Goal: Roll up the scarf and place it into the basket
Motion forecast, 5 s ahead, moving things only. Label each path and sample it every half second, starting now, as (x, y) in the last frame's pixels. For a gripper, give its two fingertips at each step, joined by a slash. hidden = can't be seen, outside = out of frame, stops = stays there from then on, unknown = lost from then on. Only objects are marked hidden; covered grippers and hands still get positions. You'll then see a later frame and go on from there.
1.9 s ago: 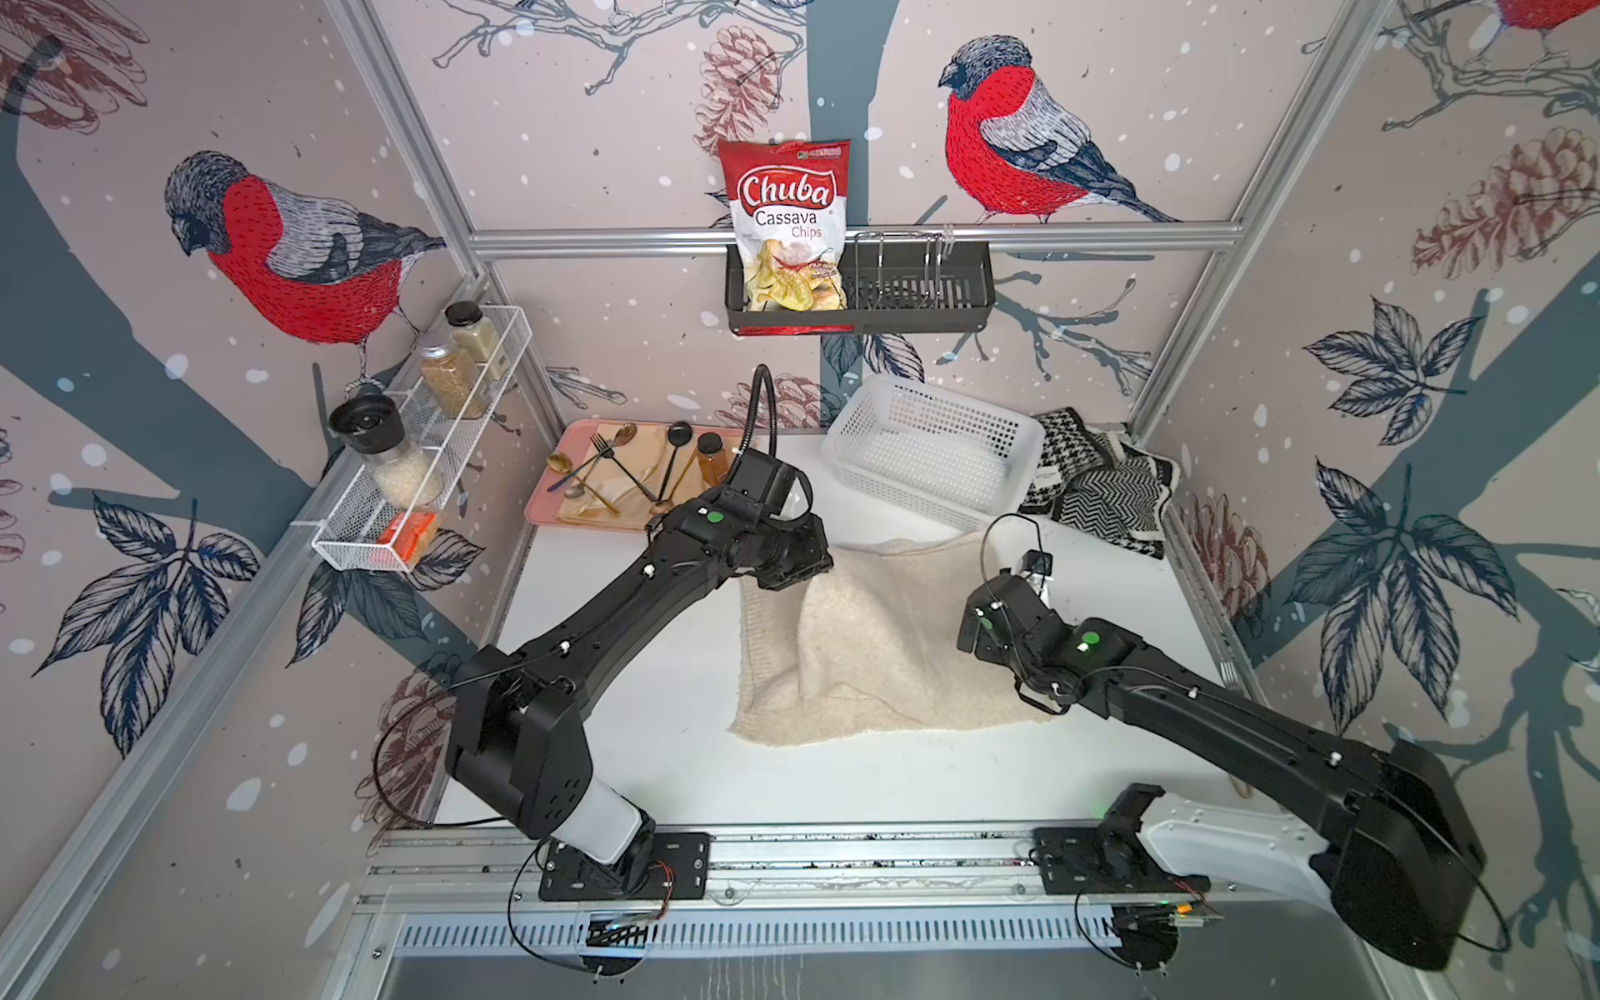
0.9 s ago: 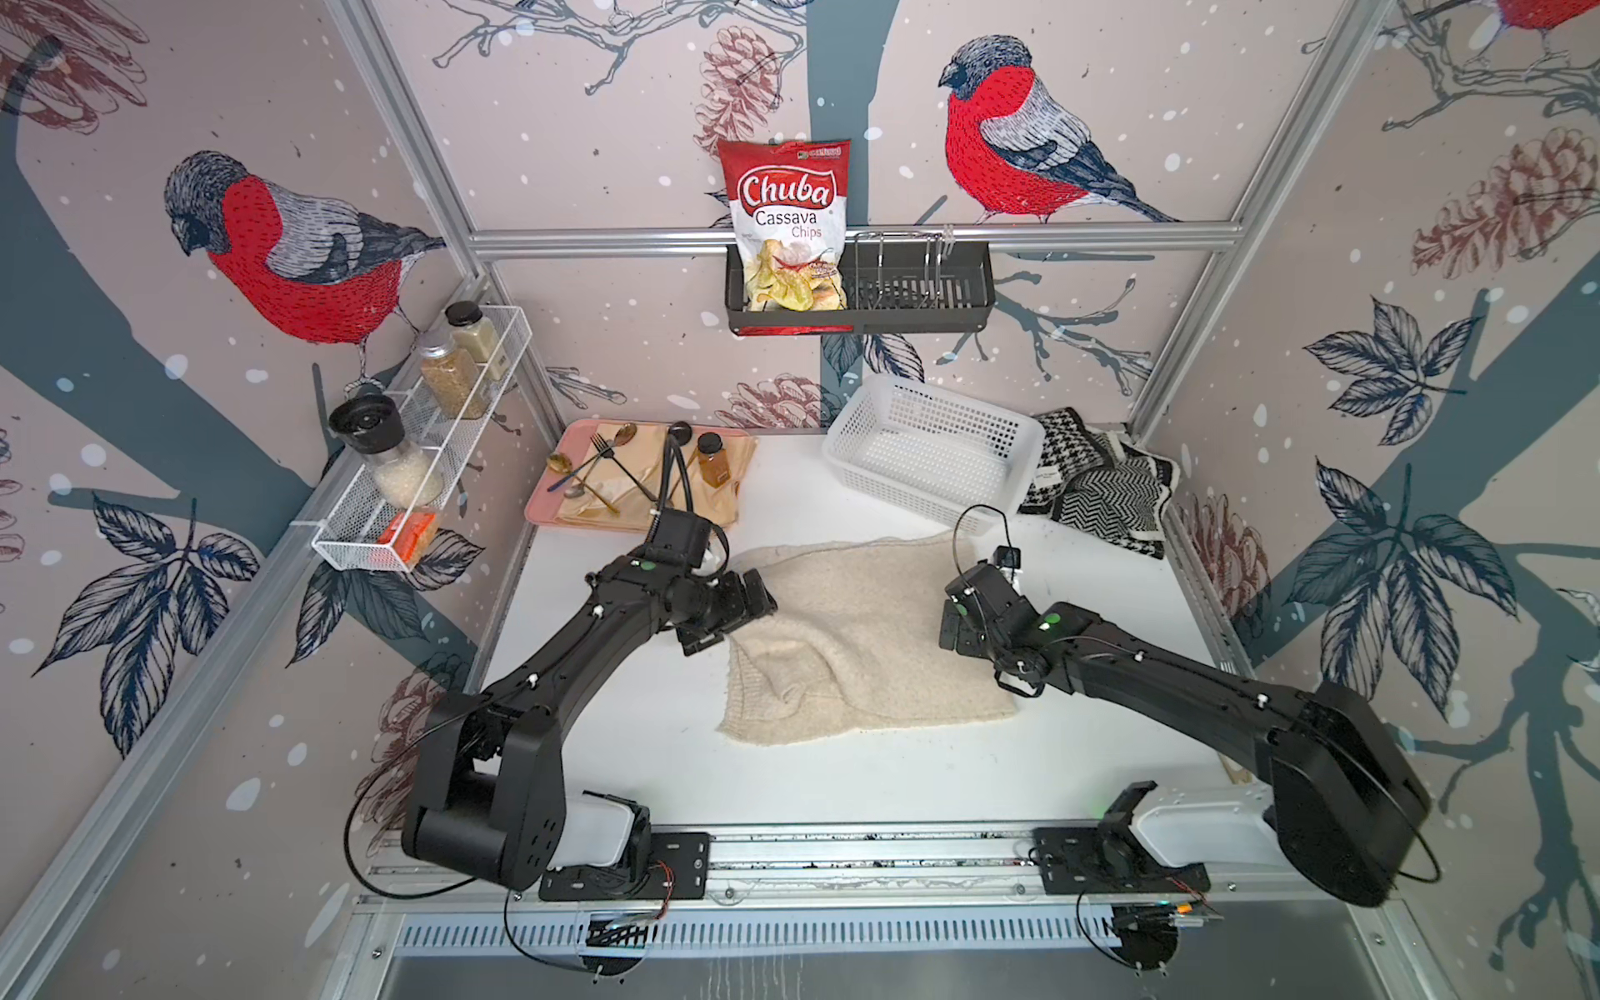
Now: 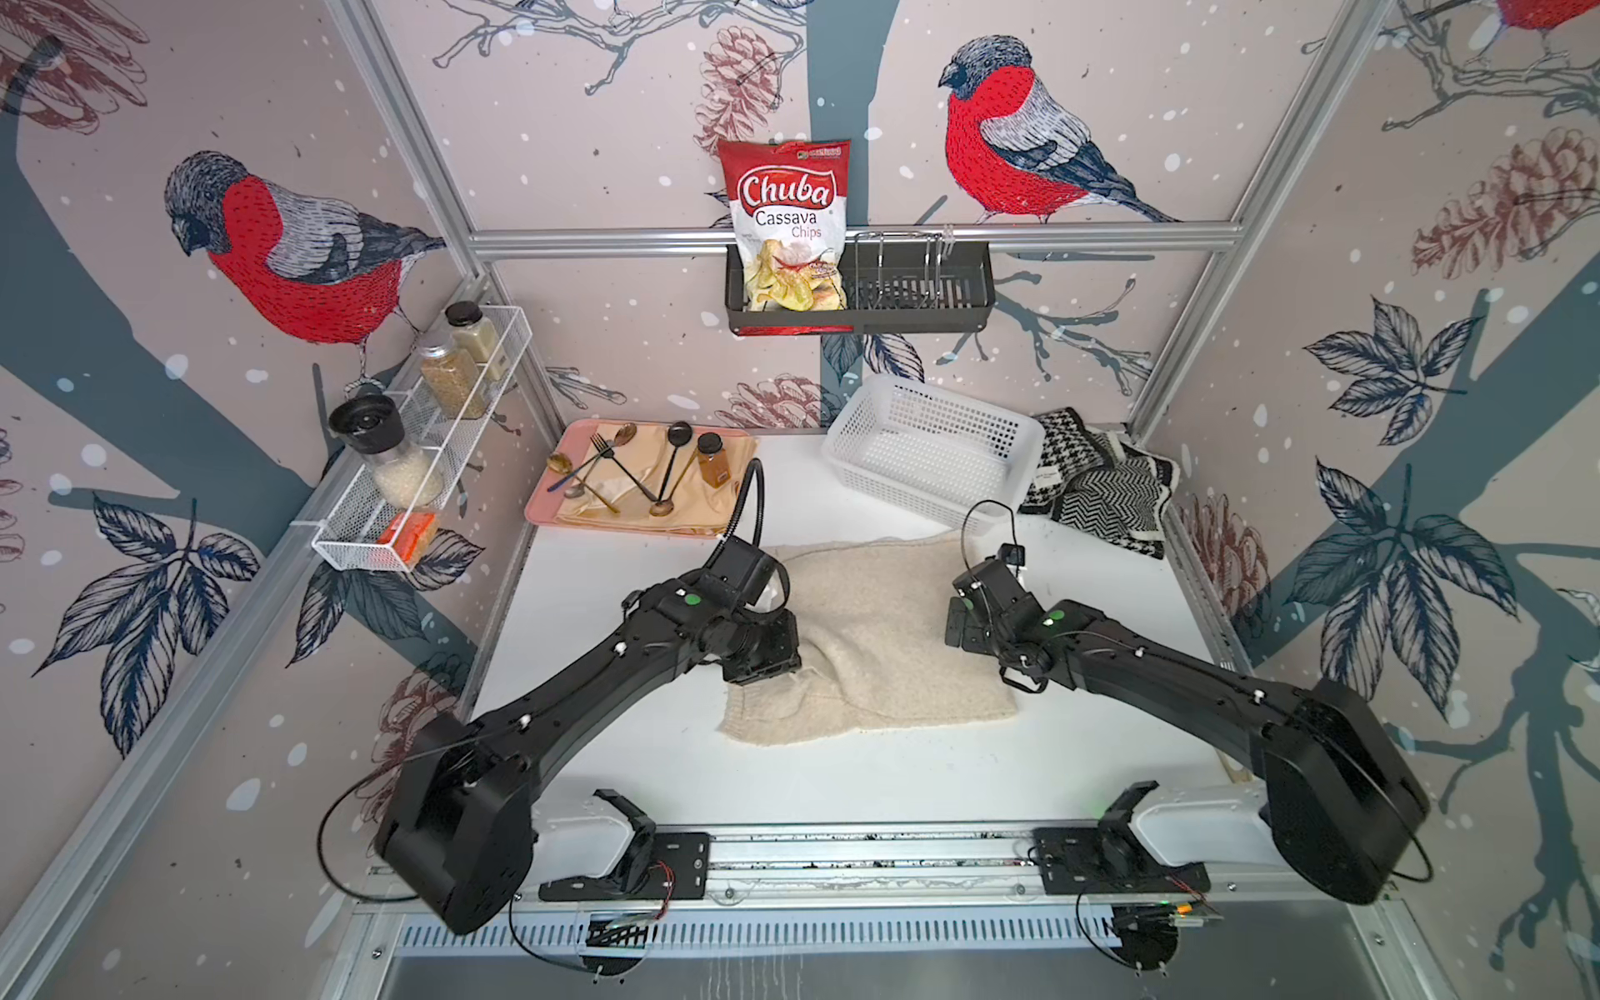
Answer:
beige scarf: (868, 637) (852, 650) (840, 655) stops
robot's left gripper: (797, 664)/(798, 663) (726, 734)/(727, 734) (683, 655)/(744, 637) (791, 667)/(791, 667) (775, 658)/(775, 658) (807, 606)/(846, 600) (916, 608)/(917, 607) (953, 619)/(953, 619) (943, 641)/(943, 641) stops
robot's right gripper: (958, 617)/(1022, 628) (950, 614)/(1012, 622) (915, 618)/(973, 619) (923, 668)/(936, 668) (939, 647)/(973, 651) (968, 659)/(1020, 671) (977, 697)/(978, 697) (969, 700)/(1003, 714) (1024, 661)/(1025, 662) (978, 643)/(979, 644) (955, 631)/(956, 631)

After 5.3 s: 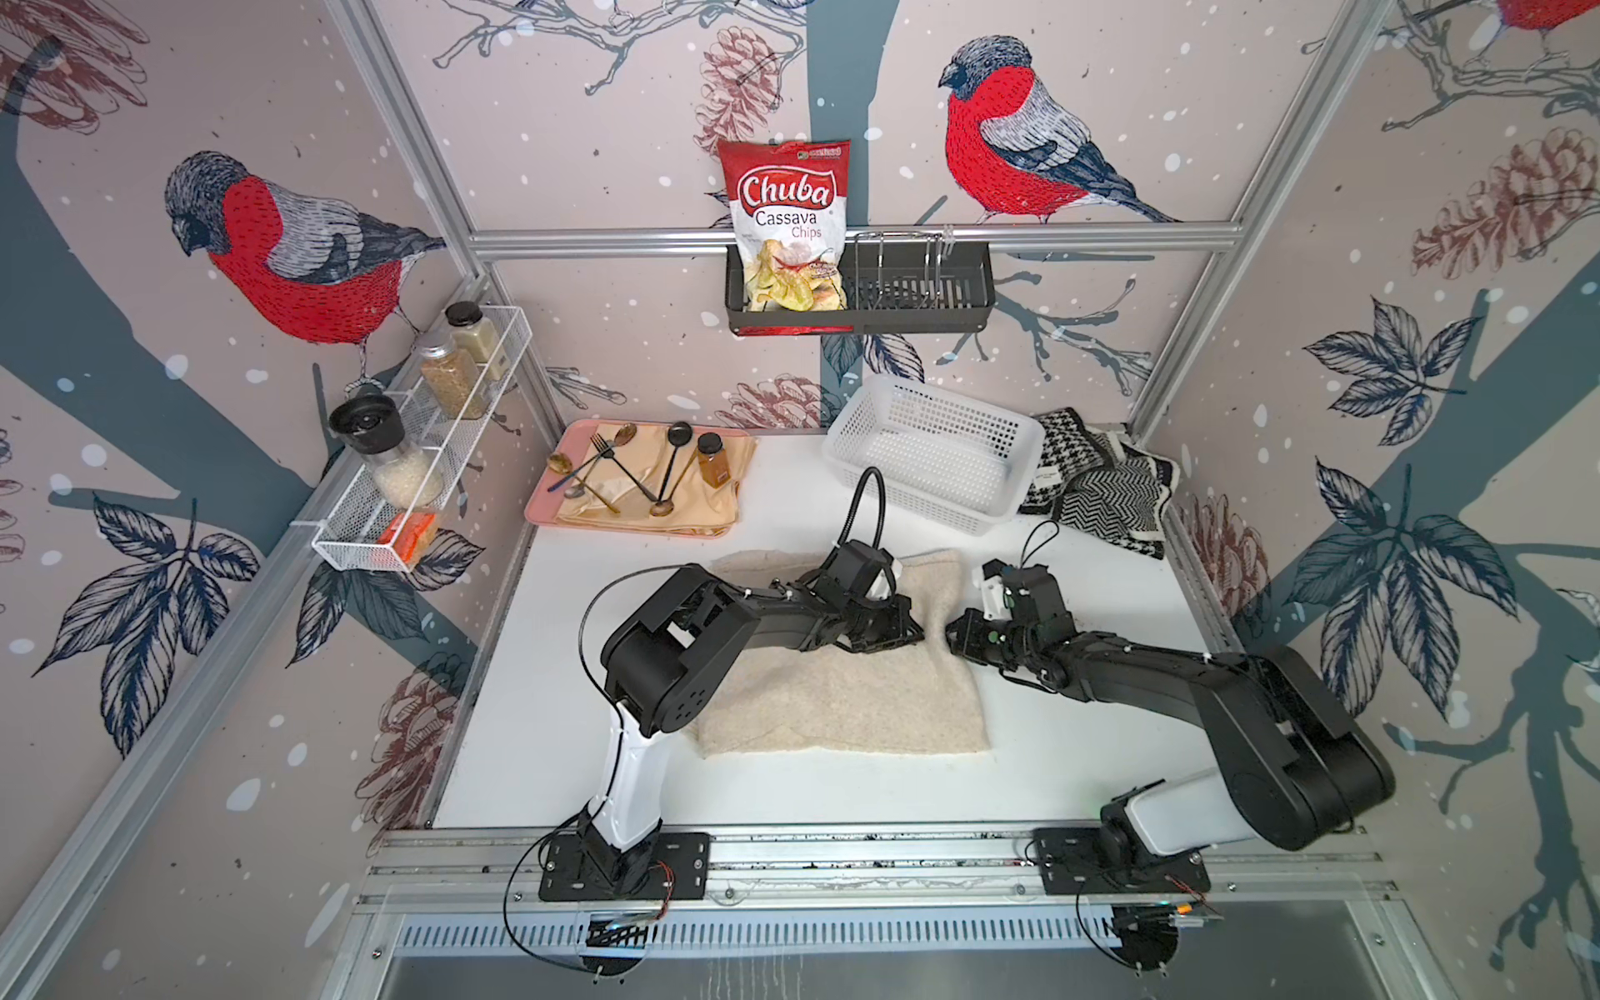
beige scarf: (835, 655) (812, 653) (792, 653) (778, 656) (766, 658) (758, 659) (749, 657) (741, 657) (776, 651) (821, 644) (824, 642)
robot's left gripper: (924, 635)/(924, 635) (891, 633)/(891, 633) (865, 632)/(865, 632) (850, 637)/(850, 637) (824, 633)/(824, 633) (830, 616)/(830, 616) (832, 622)/(832, 622) (811, 622)/(811, 622) (807, 622)/(807, 622) (878, 612)/(878, 612) (874, 618)/(874, 618)
robot's right gripper: (939, 634)/(940, 634) (903, 631)/(904, 632) (889, 628)/(891, 628) (867, 630)/(869, 630) (851, 634)/(852, 635) (841, 629)/(842, 629) (831, 636)/(832, 636) (832, 651)/(859, 653) (840, 667)/(842, 667) (915, 653)/(919, 653) (903, 637)/(908, 637)

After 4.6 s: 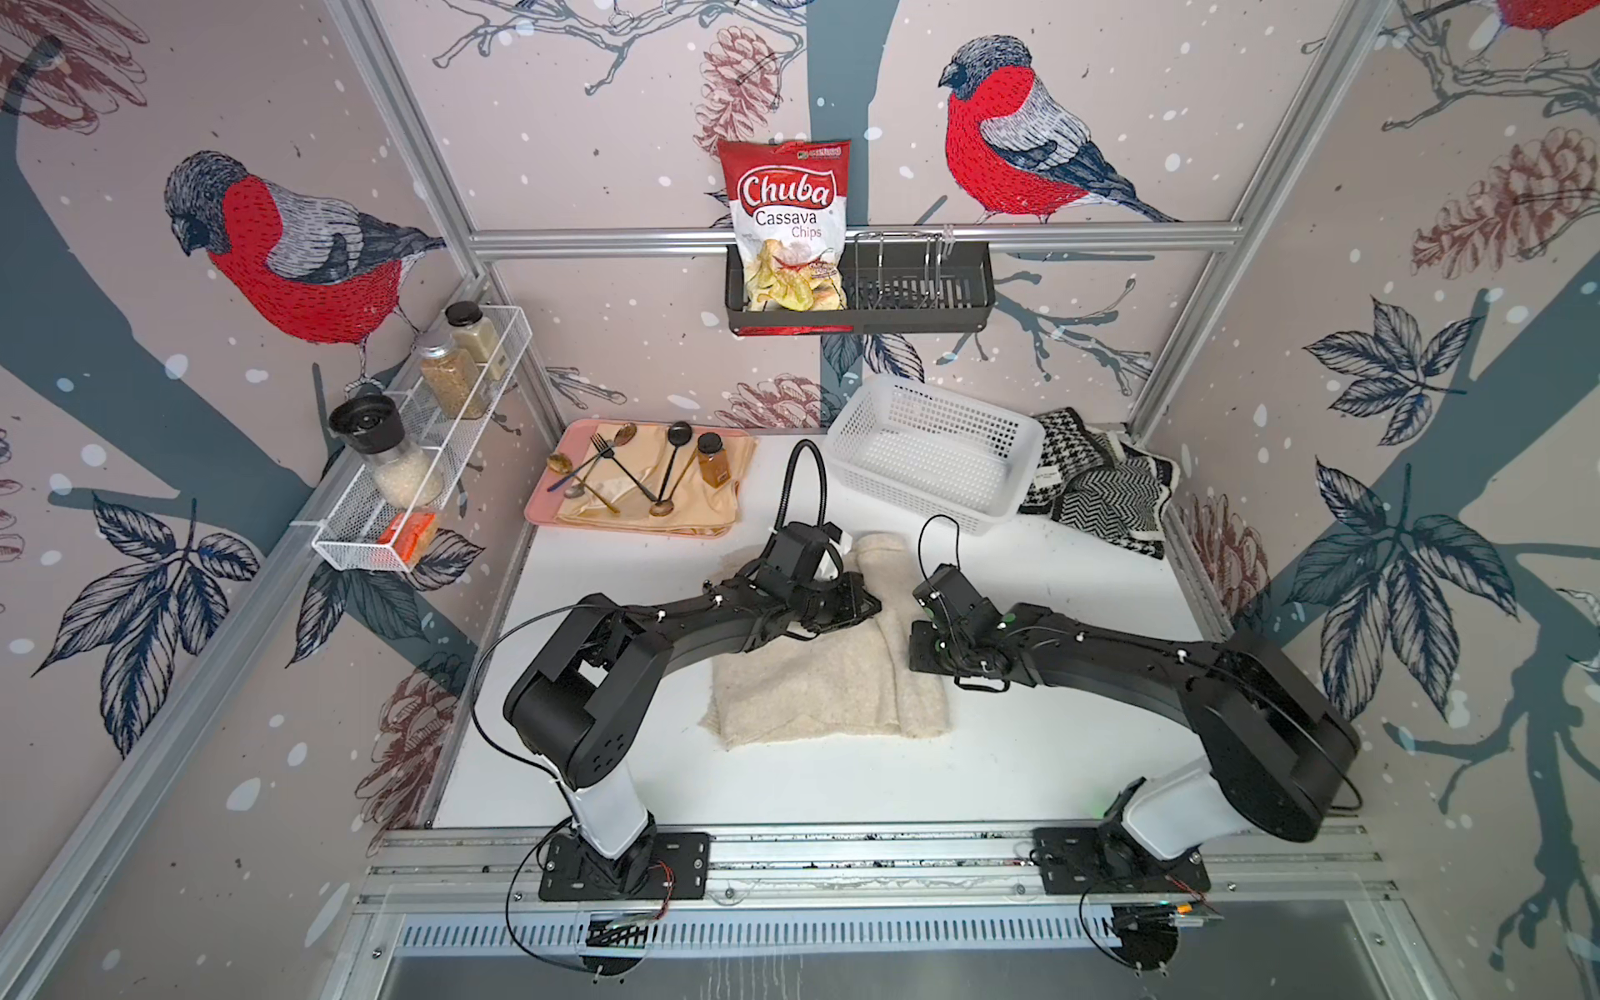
beige scarf: (830, 642) (823, 642) (816, 643) (810, 645) (815, 642) (811, 642) (799, 642) (783, 641) (766, 640) (746, 641) (732, 642)
robot's left gripper: (881, 606)/(881, 606) (873, 618)/(873, 618) (856, 622)/(856, 622) (866, 619)/(866, 619) (874, 621)/(874, 621) (869, 624)/(869, 624) (854, 628)/(854, 628) (831, 626)/(831, 626) (817, 625)/(817, 625) (793, 641)/(793, 641) (756, 627)/(756, 627)
robot's right gripper: (917, 650)/(921, 651) (902, 638)/(907, 638) (880, 641)/(884, 640) (873, 641)/(896, 636) (910, 624)/(940, 624) (921, 635)/(937, 637) (885, 627)/(902, 627) (849, 626)/(865, 623) (833, 626)/(848, 623) (800, 633)/(815, 627) (779, 639)/(795, 631)

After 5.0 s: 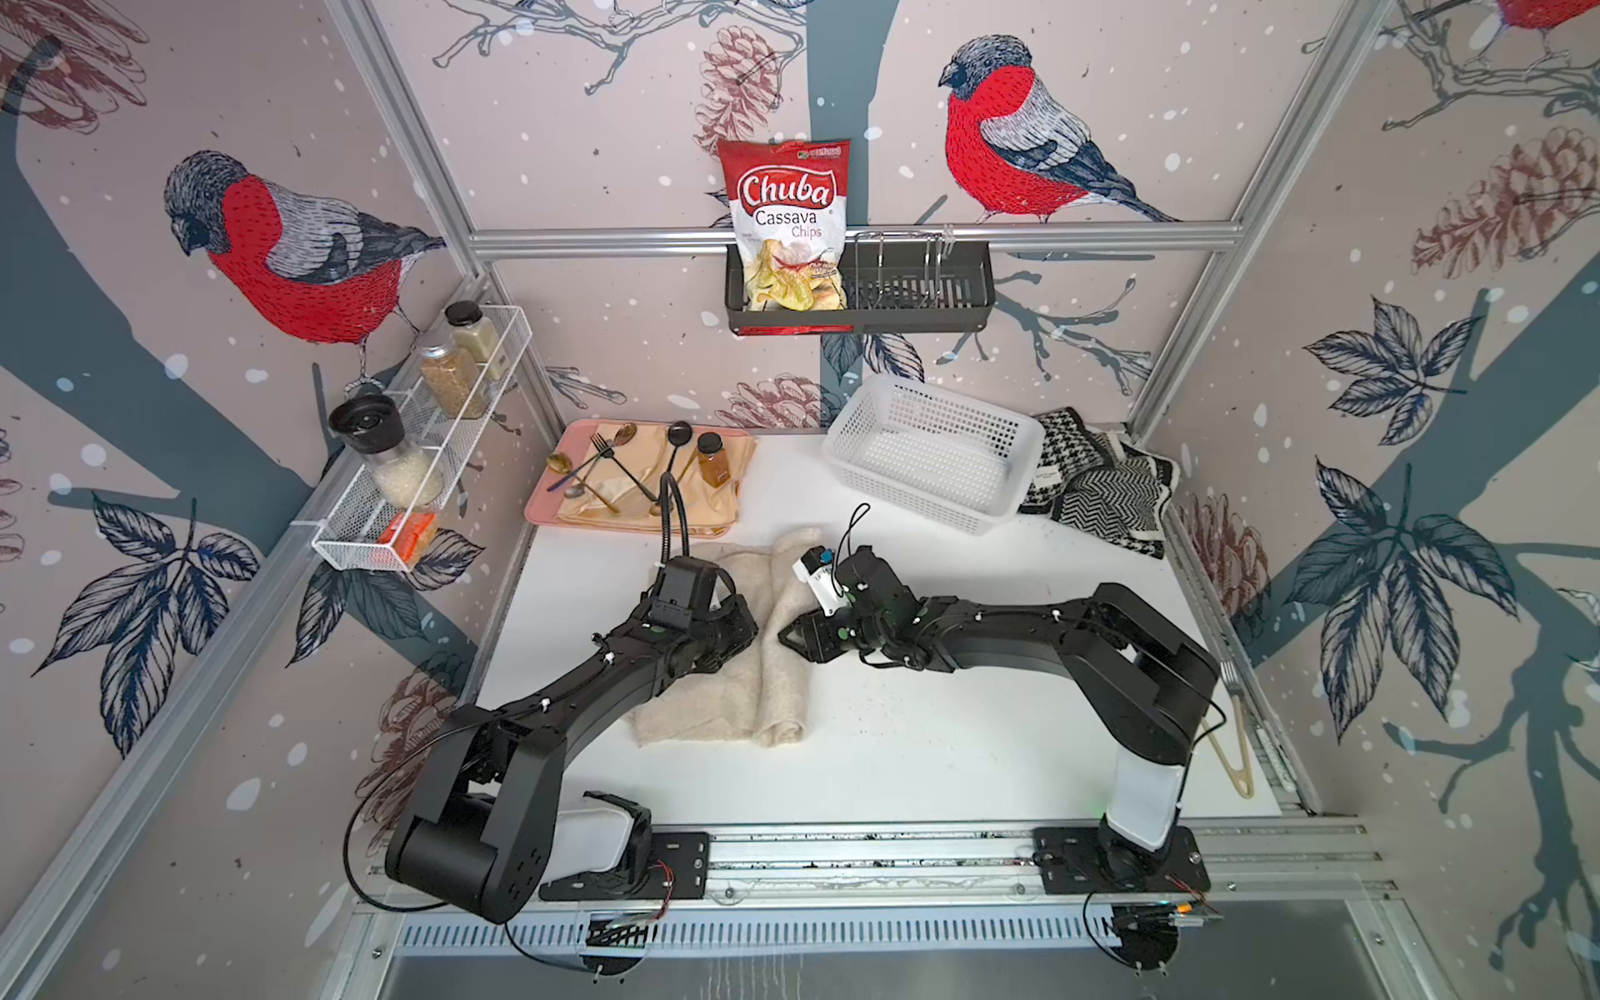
beige scarf: (732, 642) (725, 645) (717, 648) (712, 650) (710, 650) (705, 650) (715, 653) (767, 650) (804, 644) (795, 634) (790, 630)
robot's left gripper: (756, 627)/(756, 627) (740, 608)/(740, 608) (774, 594)/(774, 594) (773, 608)/(773, 608) (748, 620)/(748, 620) (734, 625)/(734, 625) (731, 625)/(731, 625) (803, 624)/(803, 624) (834, 614)/(834, 614) (814, 608)/(816, 606) (805, 624)/(808, 623)
robot's right gripper: (779, 639)/(795, 631) (763, 649)/(779, 640) (752, 652)/(768, 643) (755, 651)/(772, 641) (776, 656)/(803, 641) (764, 663)/(793, 651) (760, 668)/(761, 668) (826, 673)/(829, 673) (859, 660)/(861, 659) (839, 639)/(842, 638) (811, 636)/(844, 624)

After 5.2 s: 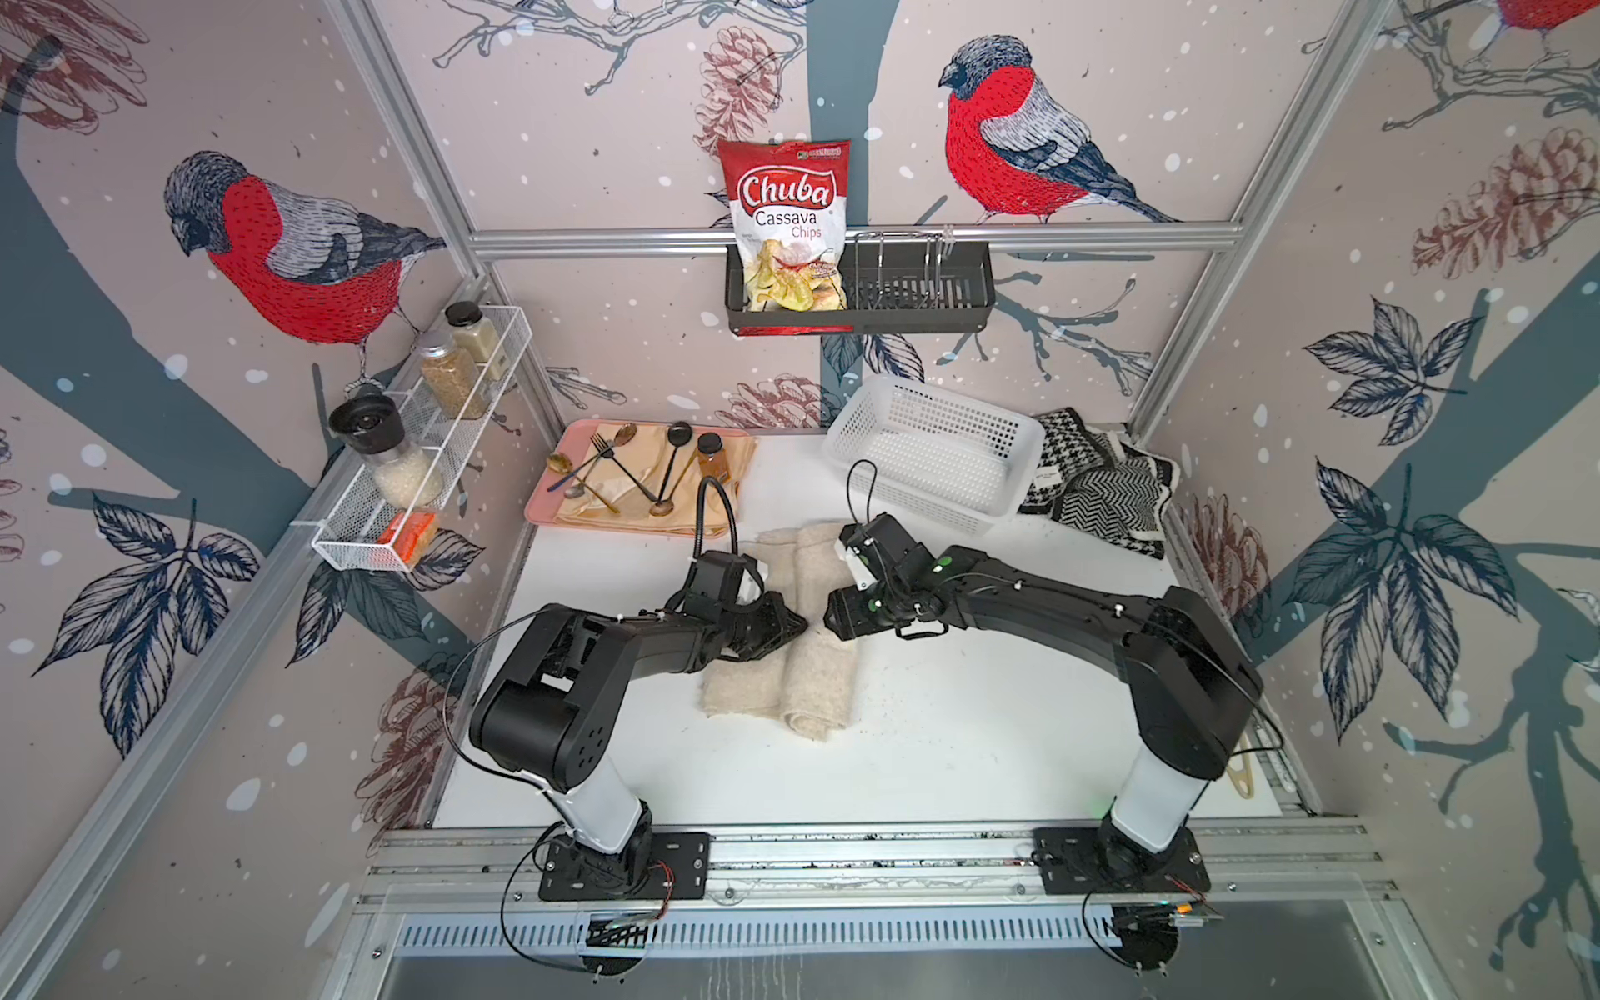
beige scarf: (792, 630) (795, 630) (780, 627) (755, 625) (750, 623) (739, 621) (737, 622) (736, 620) (737, 616) stops
robot's left gripper: (805, 627)/(807, 625) (807, 627)/(810, 625) (798, 615)/(801, 613) (743, 611)/(746, 609) (735, 623)/(738, 621) (741, 622)/(744, 621) (740, 622)/(743, 620) (736, 599)/(739, 597) (749, 598)/(750, 596) (729, 611)/(730, 610) (736, 603)/(736, 603)
robot's right gripper: (826, 623)/(859, 614) (872, 627)/(904, 623) (823, 618)/(835, 616) (811, 617)/(822, 614) (798, 609)/(810, 607) (767, 603)/(779, 600) (751, 611)/(762, 608) (753, 615)/(764, 612) (772, 620)/(793, 614) (771, 624)/(802, 620) (748, 622)/(765, 623)

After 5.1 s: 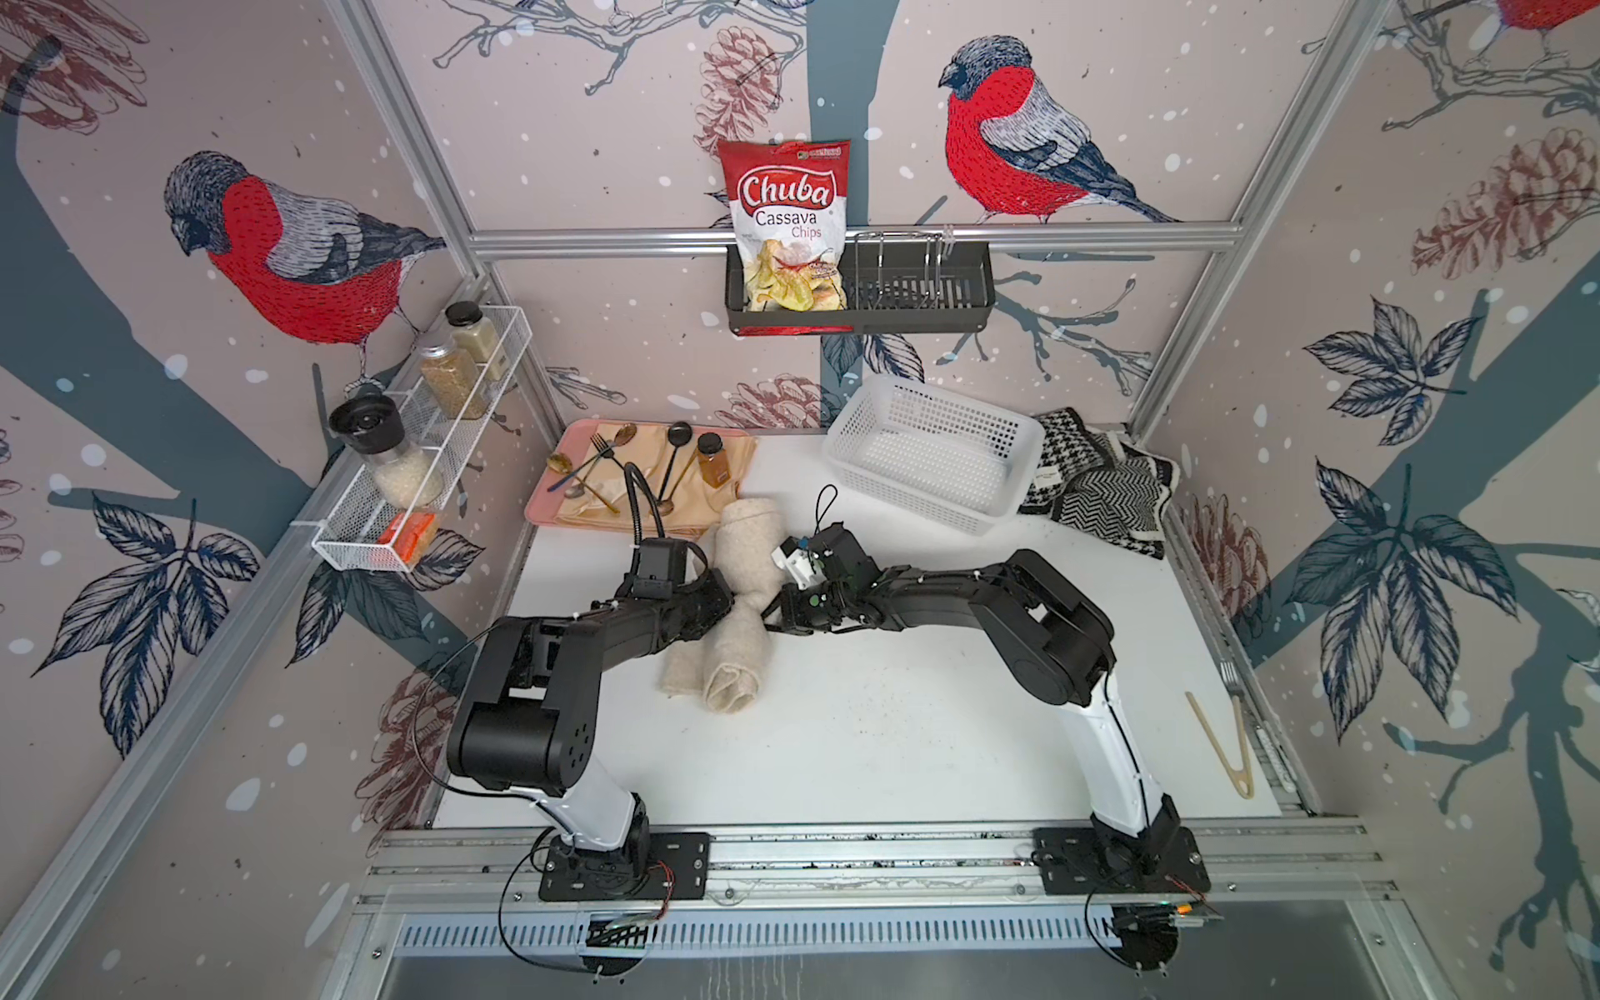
beige scarf: (732, 607) (778, 617) (808, 609) (802, 606) (792, 602) (793, 600) (787, 599) (789, 572) (833, 505) (907, 462) (935, 457)
robot's left gripper: (735, 603)/(736, 603) (736, 622)/(738, 620) (752, 620)/(754, 617) (783, 588)/(785, 586) (782, 593)/(784, 591) (781, 599)/(782, 597) (778, 607)/(780, 605) (778, 606)/(780, 605) (733, 566)/(735, 564) (736, 588)/(738, 586) (738, 596)/(740, 594)
robot's right gripper: (755, 626)/(759, 626) (832, 627)/(836, 626) (839, 620)/(843, 619) (822, 606)/(826, 604) (806, 605)/(835, 593) (825, 584)/(869, 585) (774, 594)/(810, 600) (779, 598)/(782, 599) (812, 460)/(819, 458) (901, 455)/(909, 452) (938, 442)/(943, 435)

